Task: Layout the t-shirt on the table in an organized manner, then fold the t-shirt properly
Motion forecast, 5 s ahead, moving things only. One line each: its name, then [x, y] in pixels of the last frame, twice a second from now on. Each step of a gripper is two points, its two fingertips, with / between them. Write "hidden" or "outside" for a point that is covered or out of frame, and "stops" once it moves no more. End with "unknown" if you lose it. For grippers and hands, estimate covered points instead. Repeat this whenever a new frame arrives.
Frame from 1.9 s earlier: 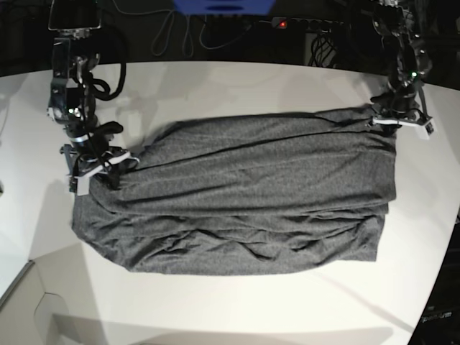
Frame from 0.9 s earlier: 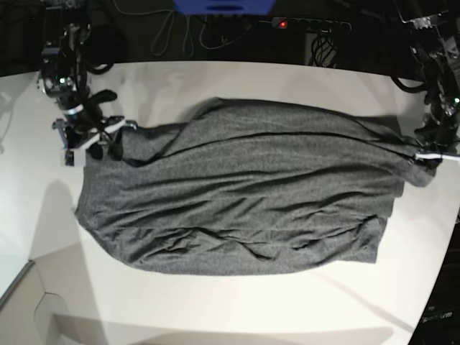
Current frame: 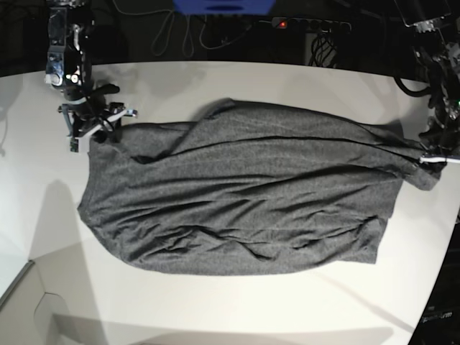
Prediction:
robot's left gripper: [435, 169]/[434, 170] [434, 163]/[432, 164] [429, 149]/[428, 150] [426, 146]/[425, 147] [420, 144]/[419, 145] stops
robot's right gripper: [119, 137]/[109, 136] [87, 143]/[85, 143] [81, 139]/[79, 139] [84, 131]/[74, 130] [109, 142]/[94, 144] [151, 136]/[132, 140] [159, 133]/[141, 140] [156, 138]/[138, 144] [150, 145]/[144, 147] [156, 152]/[155, 153] [156, 168]/[153, 169]

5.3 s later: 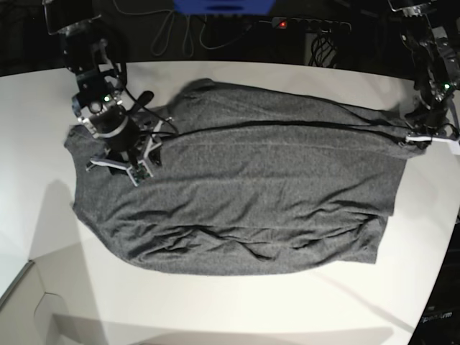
robot's right gripper: [158, 163]/[142, 172] [170, 143]/[156, 156] [161, 140]/[148, 153] [154, 149]/[153, 150] [153, 157]/[152, 157] [154, 180]/[154, 181] [174, 151]/[160, 167] [177, 147]/[161, 166] [174, 148]/[162, 162] [169, 151]/[168, 153] [162, 162]/[161, 163]

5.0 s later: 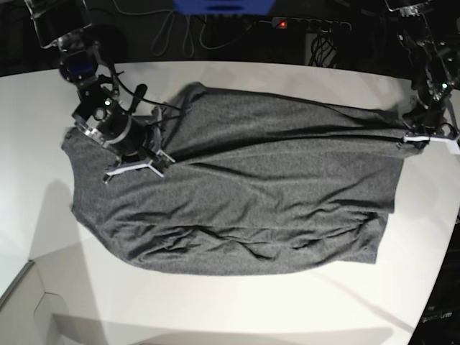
grey t-shirt: [237, 180] [236, 183] [236, 187] [236, 187] [237, 187] [237, 187] [237, 186] [234, 179] [232, 172] [234, 167] [236, 160]
robot's left gripper: [418, 146]/[416, 147] [418, 147]/[417, 148] [418, 147]/[417, 148] [418, 147]/[417, 148] [418, 150]/[417, 151] [421, 157]/[420, 158] [421, 158]/[420, 159] [433, 155]/[432, 156] [428, 151]/[427, 152] [421, 118]/[420, 119] [432, 110]/[431, 111]
robot's right gripper: [162, 162]/[161, 163] [166, 183]/[165, 184] [158, 191]/[157, 192] [168, 176]/[154, 190] [135, 149]/[113, 165] [136, 124]/[114, 140] [122, 123]/[120, 124] [113, 112]/[111, 113] [110, 98]/[109, 99] [111, 94]/[110, 95] [119, 86]/[118, 88]

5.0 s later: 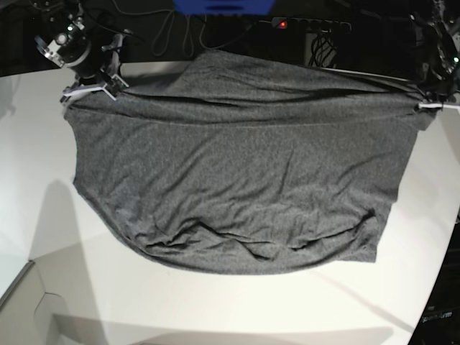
robot's left gripper: [432, 110]/[431, 111] [434, 114]/[433, 115] [434, 114]/[433, 115] [435, 113]/[427, 122] [443, 134]/[435, 143] [432, 205]/[424, 215] [384, 217]/[375, 225] [379, 218]/[370, 226] [372, 220]/[363, 228] [373, 223]/[364, 231] [372, 216]/[364, 224]
robot's right gripper: [119, 86]/[118, 88] [120, 76]/[119, 77] [120, 74]/[119, 75] [120, 71]/[109, 82] [99, 92]/[82, 104] [104, 144]/[81, 157] [110, 160]/[87, 173] stops

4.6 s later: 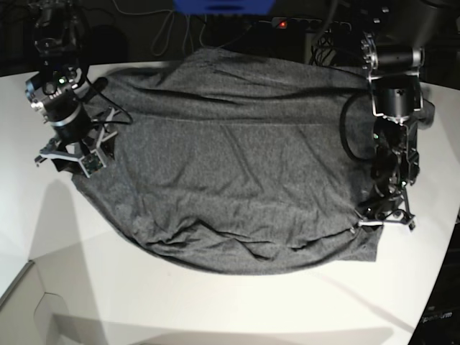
grey t-shirt: [235, 157] [235, 157] [236, 159] [236, 160] [236, 160] [237, 160] [241, 160] [247, 159] stops
robot's left gripper: [373, 223]/[364, 231] [372, 216]/[364, 224] [370, 230]/[369, 231] [373, 238]/[372, 239] [374, 231]/[373, 232] [380, 219]/[365, 231] [382, 189]/[367, 201] [405, 164]/[391, 177] [411, 211]/[398, 225] [384, 214]/[372, 229] [376, 220]/[364, 236]
robot's right gripper: [110, 159]/[87, 172] [109, 159]/[87, 172] [106, 178]/[83, 190] [118, 212]/[92, 224] [143, 203]/[118, 218] [173, 173]/[149, 193] [172, 169]/[148, 189] [172, 169]/[148, 189] [172, 166]/[148, 187] [173, 165]/[148, 185] [166, 162]/[142, 182]

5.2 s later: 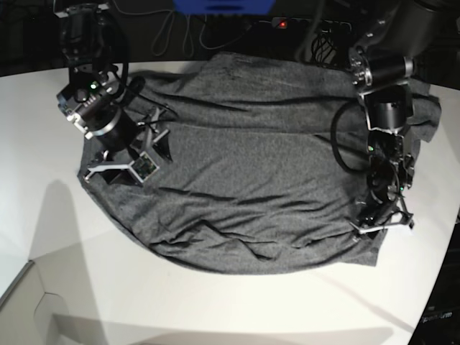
robot's left gripper: [372, 222]/[360, 238] [376, 229]/[364, 245] [377, 231]/[366, 246] [382, 221]/[371, 237] [380, 222]/[369, 238] [385, 236]/[374, 252] [380, 232]/[373, 243] [381, 234]/[376, 241] [386, 228]/[382, 235] [381, 223]/[377, 230] [384, 232]/[383, 233]
robot's right gripper: [166, 161]/[142, 181] [159, 163]/[135, 182] [159, 163]/[135, 182] [157, 160]/[133, 179] [153, 160]/[129, 179] [153, 160]/[129, 179] [153, 160]/[129, 179] [153, 160]/[129, 179] [151, 157]/[127, 176] stops

